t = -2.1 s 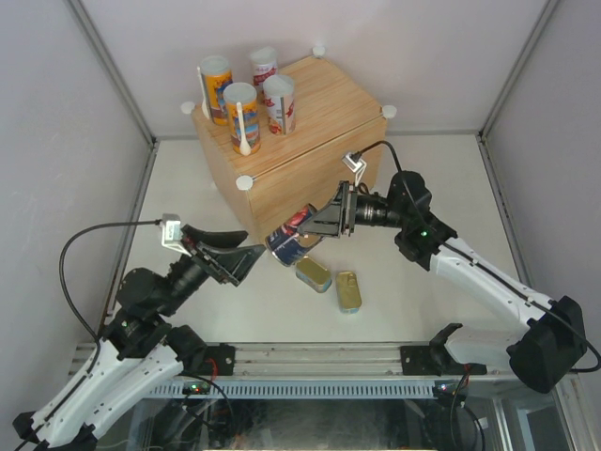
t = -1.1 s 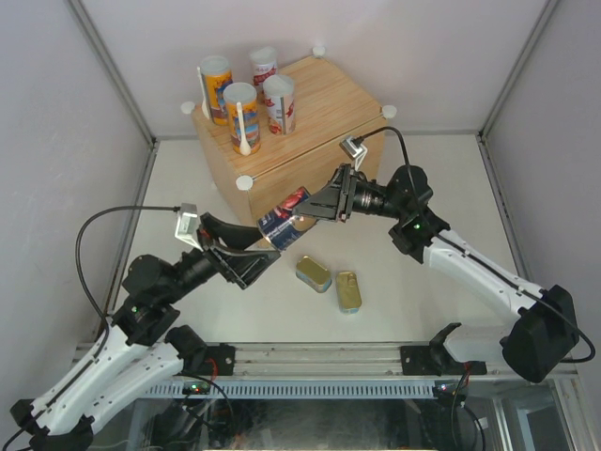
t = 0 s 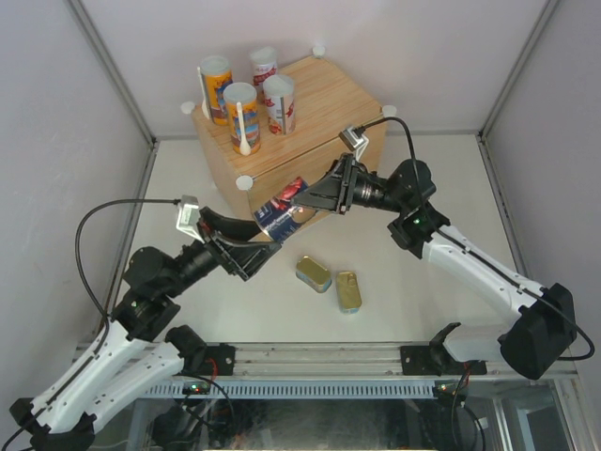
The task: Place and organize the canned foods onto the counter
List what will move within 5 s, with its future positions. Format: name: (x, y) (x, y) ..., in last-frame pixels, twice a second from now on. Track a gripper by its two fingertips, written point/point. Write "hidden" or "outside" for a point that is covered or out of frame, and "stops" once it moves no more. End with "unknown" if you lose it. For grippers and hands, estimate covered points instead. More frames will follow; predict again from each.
dark blue cylindrical can: (285, 210) (280, 212) (278, 210) (280, 210) (283, 212) (287, 216) (290, 221) (288, 246) (283, 259) stops
robot's left gripper: (266, 224)/(280, 241) (270, 219)/(282, 237) (270, 215)/(282, 232) (272, 214)/(282, 229) (272, 215)/(282, 230) (276, 220)/(286, 234) (275, 222)/(286, 237) (273, 232)/(288, 244) (276, 231)/(292, 242) (279, 231)/(295, 242) (281, 225)/(297, 236)
robot's right gripper: (290, 200)/(289, 200) (285, 204)/(284, 205) (284, 203)/(283, 203) (286, 201)/(284, 203) (291, 200)/(288, 202) (297, 204)/(295, 207) (309, 198)/(308, 202) (339, 191)/(346, 186) (327, 226)/(343, 214) (303, 256)/(321, 236) (281, 265)/(300, 242)

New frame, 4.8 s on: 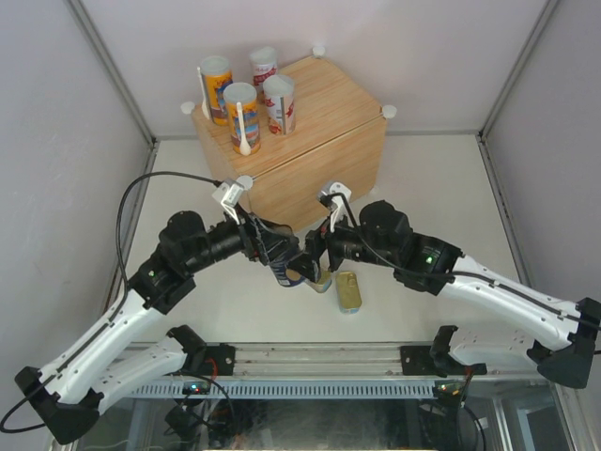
dark blue cylindrical can: (285, 256) (288, 256) (287, 256) (284, 254) (280, 255) (286, 259) (308, 235) (323, 178) (337, 118) (334, 95) (326, 79)
robot's left gripper: (280, 227)/(296, 237) (284, 226)/(299, 237) (286, 224)/(300, 234) (284, 222)/(298, 232) (277, 220)/(292, 230) (265, 209)/(282, 218) (243, 201)/(262, 207) (236, 205)/(257, 208) (230, 211)/(251, 213) (241, 214)/(262, 218) (247, 215)/(269, 221)
robot's right gripper: (286, 264)/(305, 242) (274, 263)/(294, 240) (270, 264)/(288, 243) (268, 262)/(285, 242) (265, 261)/(281, 240) (273, 266)/(289, 246) (294, 243)/(313, 224) (320, 166)/(343, 148) (325, 116)/(349, 101) (320, 91)/(344, 78) (314, 80)/(337, 68)

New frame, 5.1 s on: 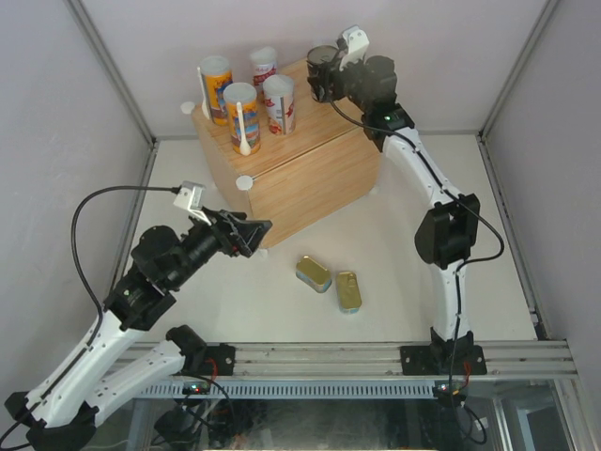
dark blue cylindrical can: (324, 74) (320, 71) (317, 70) (316, 70) (316, 70) (314, 69) (312, 67) stops
robot's left gripper: (247, 214)/(270, 221) (245, 211)/(270, 218) (243, 211)/(267, 218) (241, 213)/(265, 220) (239, 215)/(263, 223) (241, 216)/(264, 223) (245, 215)/(269, 222) (245, 213)/(269, 220) (244, 213)/(268, 219) (243, 213)/(266, 220) (241, 228)/(262, 233)
robot's right gripper: (312, 76)/(335, 64) (308, 73)/(330, 61) (304, 73)/(326, 61) (300, 63)/(330, 49) (306, 62)/(337, 47) (332, 52)/(336, 51) (323, 71)/(323, 71) (319, 64)/(319, 64) (317, 69)/(318, 68) (310, 104)/(335, 93) (305, 219)/(333, 199)

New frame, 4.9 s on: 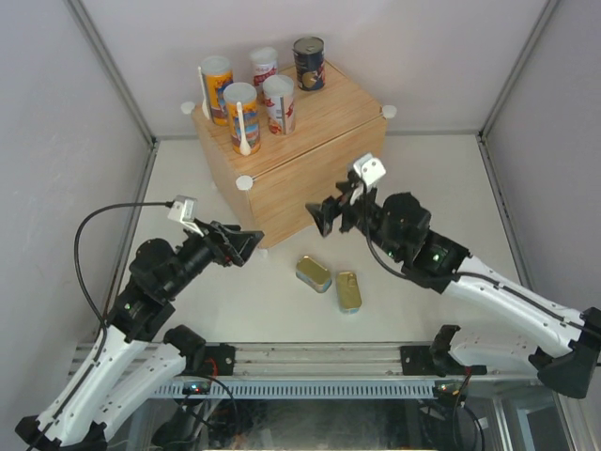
blue rectangular tin with gold lid: (314, 274) (314, 274) (314, 274) (312, 274) (311, 267) (308, 253) (306, 238) (305, 227) (303, 222) (295, 222) (292, 218)
robot's left gripper: (241, 226)/(262, 231) (241, 236)/(261, 239) (241, 239)/(260, 242) (239, 240)/(259, 243) (239, 240)/(260, 243) (242, 242)/(262, 245) (248, 239)/(268, 244) (258, 223)/(275, 233) (272, 218)/(285, 228) (278, 210)/(288, 219) (282, 205)/(287, 213)
robot's right gripper: (307, 203)/(335, 184) (311, 276)/(335, 253) (307, 280)/(328, 260) (309, 287)/(324, 271) (310, 283)/(320, 272) (303, 281)/(314, 272) (308, 244)/(314, 243) (311, 229)/(311, 230) (308, 228)/(307, 228) (300, 227)/(299, 229) (298, 224)/(296, 225)

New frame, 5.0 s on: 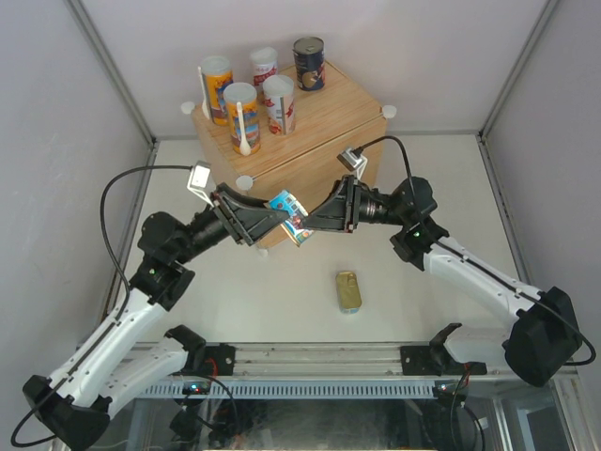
blue rectangular tin with gold lid: (292, 218) (294, 217) (291, 222) (289, 217) (285, 202) (285, 196) (286, 196) (287, 196) (289, 195) (291, 192) (293, 188)
robot's left gripper: (282, 205)/(287, 213) (282, 202)/(285, 209) (281, 199)/(285, 205) (275, 197)/(282, 197) (269, 186)/(278, 181) (269, 183)/(279, 175) (271, 183)/(281, 174) (274, 185)/(283, 175) (279, 183)/(287, 173) (280, 180)/(289, 170) (278, 179)/(288, 167)
robot's right gripper: (298, 224)/(296, 225) (299, 220)/(297, 220) (308, 210)/(307, 211) (316, 212)/(324, 205) (321, 225)/(345, 201) (303, 241)/(328, 212) (288, 228)/(313, 201) (284, 216)/(306, 191) (281, 209)/(298, 189) (285, 205)/(300, 185) (286, 202)/(302, 181)

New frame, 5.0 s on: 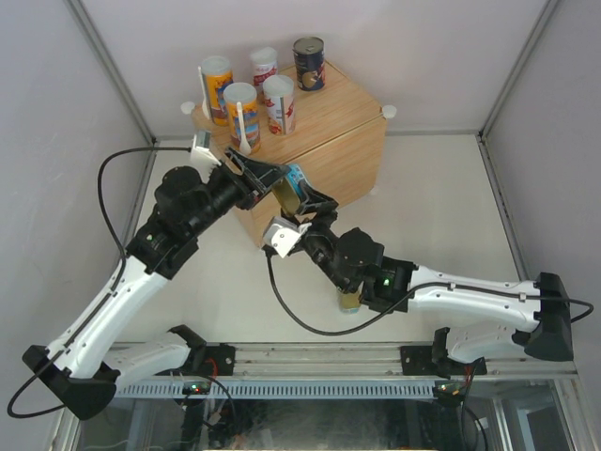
blue rectangular tin with gold lid: (292, 189) (311, 173) (340, 128) (337, 98) (318, 105) stops
robot's left gripper: (278, 179)/(288, 168) (272, 169)/(281, 158) (266, 167)/(275, 157) (252, 169)/(264, 162) (251, 173)/(266, 169) (250, 174)/(265, 169) (247, 174)/(262, 169) (246, 176)/(261, 171) (246, 176)/(260, 172) (241, 184)/(255, 180) (244, 201)/(260, 199)
robot's right gripper: (285, 203)/(300, 182) (302, 185)/(321, 167) (331, 139)/(354, 125) (330, 95)/(351, 85) (312, 102)/(330, 94) (309, 101)/(327, 94) (305, 108)/(323, 102) (304, 110)/(325, 103) (307, 111)/(333, 103) (312, 128)/(342, 119) (320, 251)/(347, 239)

